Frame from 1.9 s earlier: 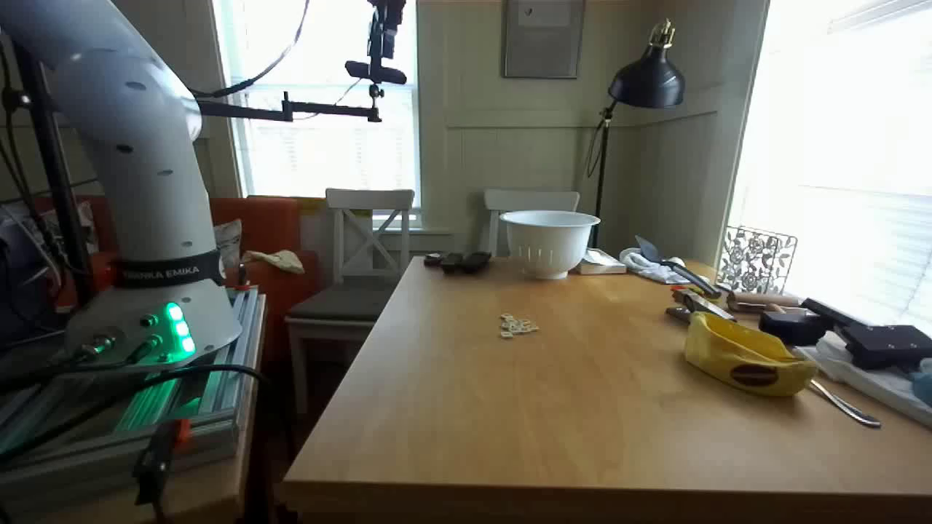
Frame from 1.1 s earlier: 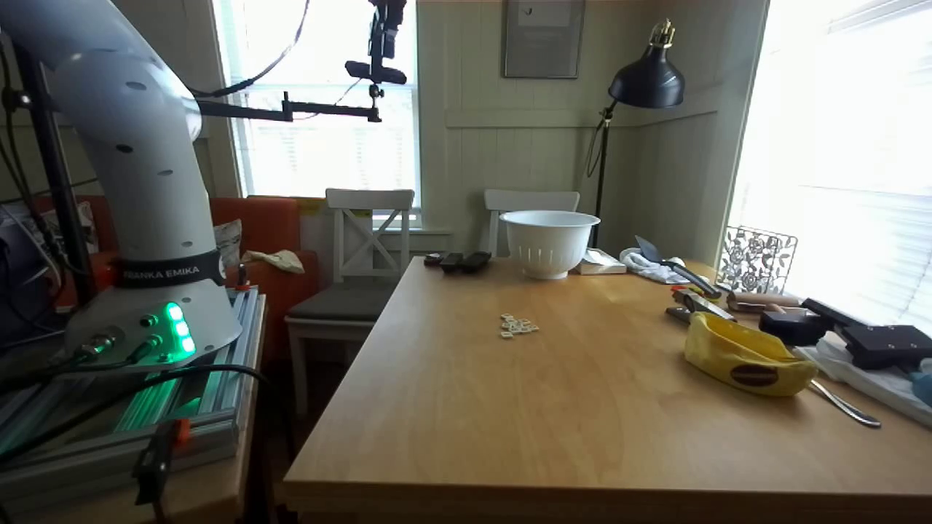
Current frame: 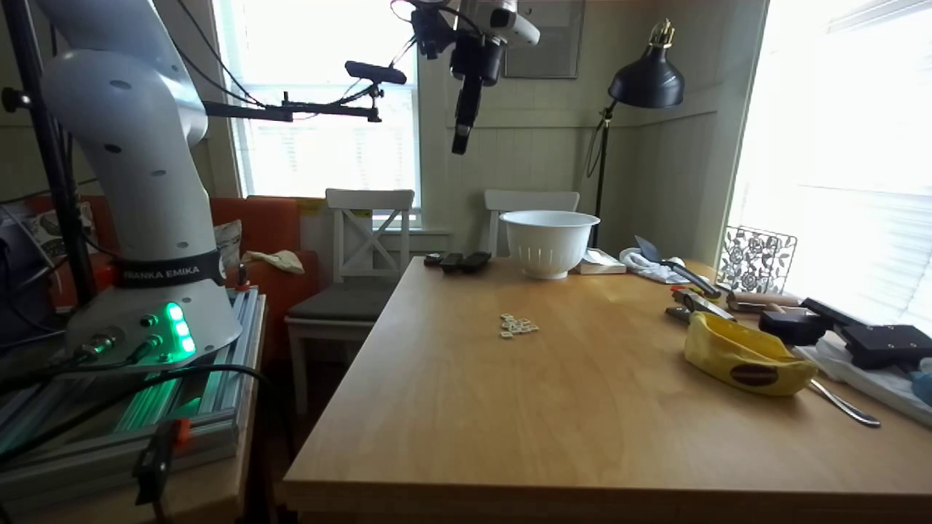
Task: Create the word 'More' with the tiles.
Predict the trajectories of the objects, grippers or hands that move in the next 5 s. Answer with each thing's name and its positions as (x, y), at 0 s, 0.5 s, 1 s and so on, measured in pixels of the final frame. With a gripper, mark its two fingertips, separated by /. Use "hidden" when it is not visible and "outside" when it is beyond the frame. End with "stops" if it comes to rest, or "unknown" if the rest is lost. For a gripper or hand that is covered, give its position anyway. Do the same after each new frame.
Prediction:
gripper: (461, 151)/(461, 154) (466, 152)/(466, 154) (488, 188)/(486, 186) (500, 233)/(492, 227) (506, 229)/(496, 224) (528, 250)/(507, 242) (521, 279)/(505, 270) (522, 298)/(518, 295) (523, 312)/(523, 312) (525, 318)/(525, 318) (524, 320)/(524, 320)

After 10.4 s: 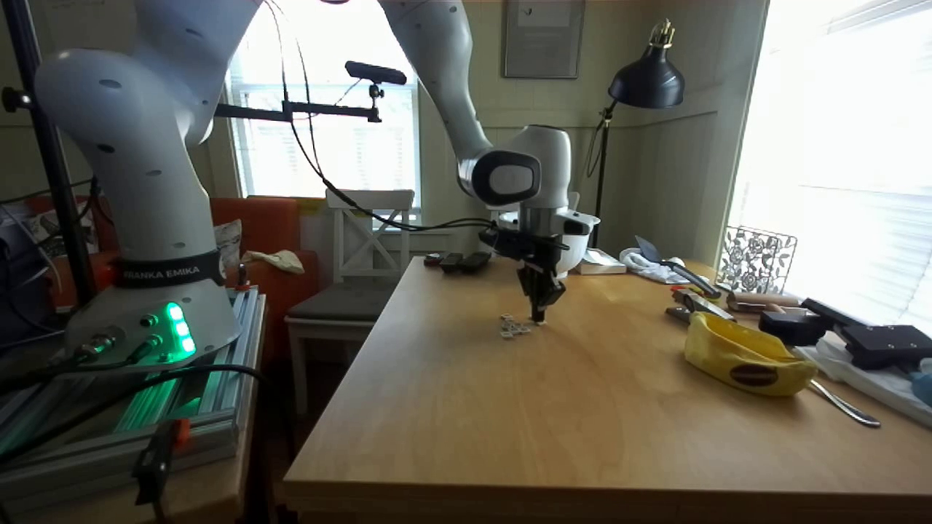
gripper: (539, 320)/(538, 319) (539, 319)/(538, 319) (538, 319)/(538, 319) (538, 319)/(538, 318) (543, 316)/(542, 316) (536, 309)/(535, 309) (525, 312)/(525, 311) (517, 315)/(517, 315) (516, 319)/(515, 319) (517, 322)/(517, 322) (522, 323)/(522, 323)

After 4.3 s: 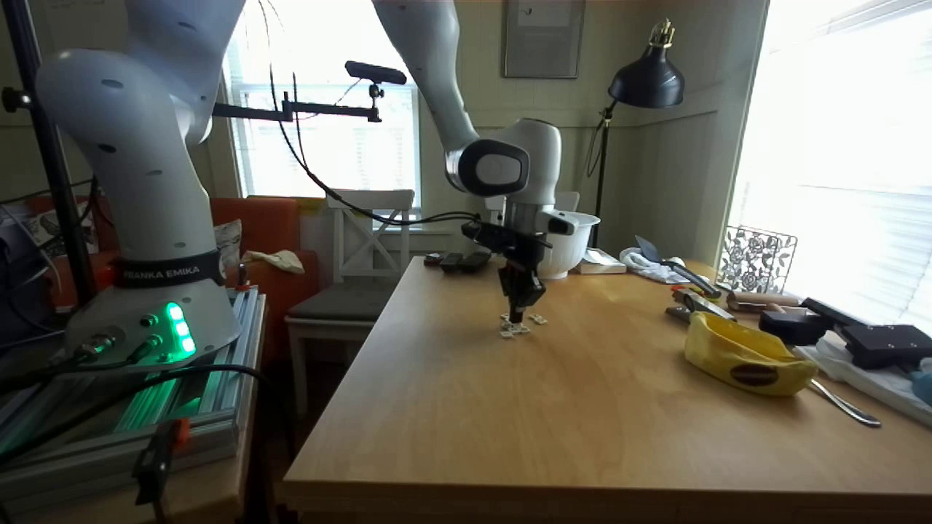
cream letter tile: (517, 326) (522, 326) (527, 326) (534, 327) (538, 327) (541, 327) stops
gripper: (517, 322)/(516, 321) (520, 323)/(519, 323) (527, 324)/(527, 323) (535, 325)/(534, 325) (539, 326)/(539, 325) stops

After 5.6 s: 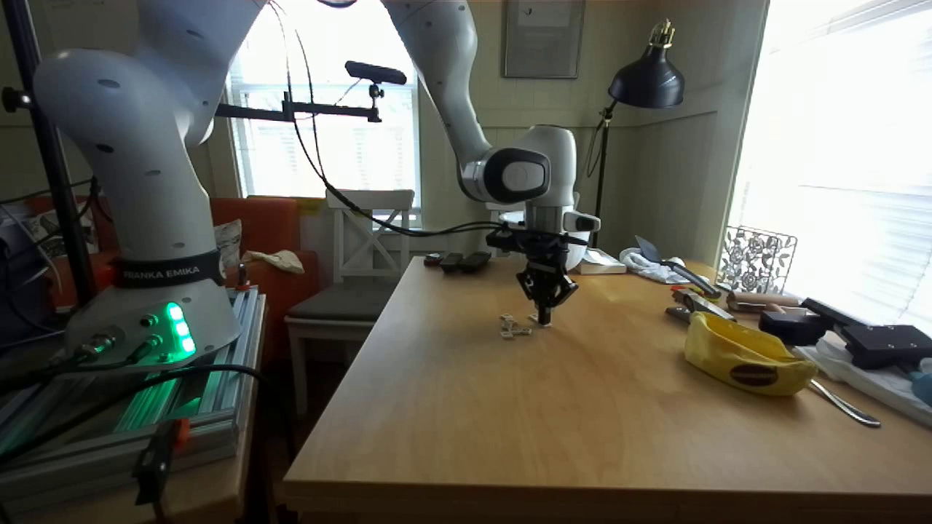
gripper: (545, 322)/(545, 322) (552, 319)/(552, 319) (547, 313)/(546, 313) (535, 318)/(535, 318) (530, 321)/(530, 321) (525, 327)/(525, 327) (527, 331)/(527, 331) (531, 336)/(530, 336) (524, 332)/(524, 332) (516, 324)/(516, 323) (512, 325)/(512, 325)

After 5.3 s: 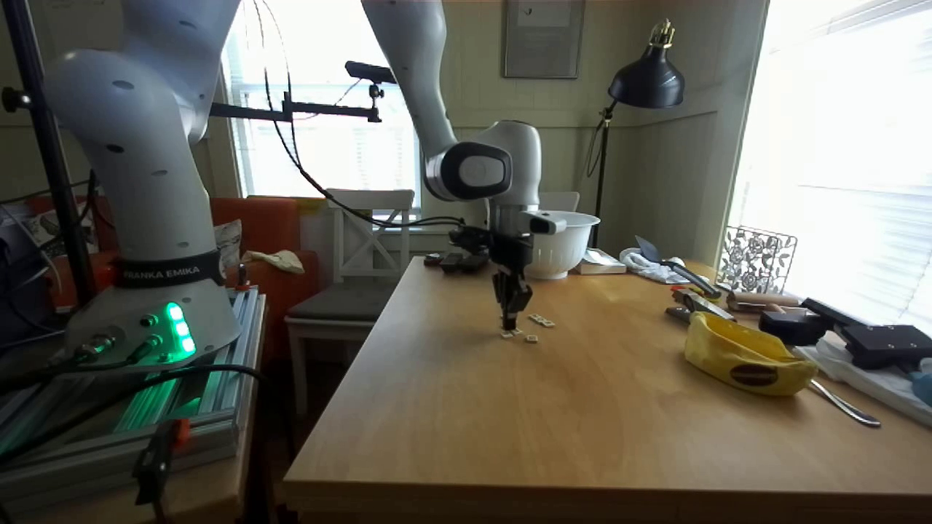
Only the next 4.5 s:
cream letter tile: (515, 330) (523, 331) (531, 332) (538, 332) stops
gripper: (510, 328)/(510, 328) (514, 329)/(514, 329) (526, 330)/(526, 330) (535, 330)/(534, 330) (539, 331)/(538, 330) (541, 331)/(540, 331) (547, 333)/(547, 333) (552, 329)/(552, 329) (545, 328)/(545, 328) (542, 327)/(542, 327)

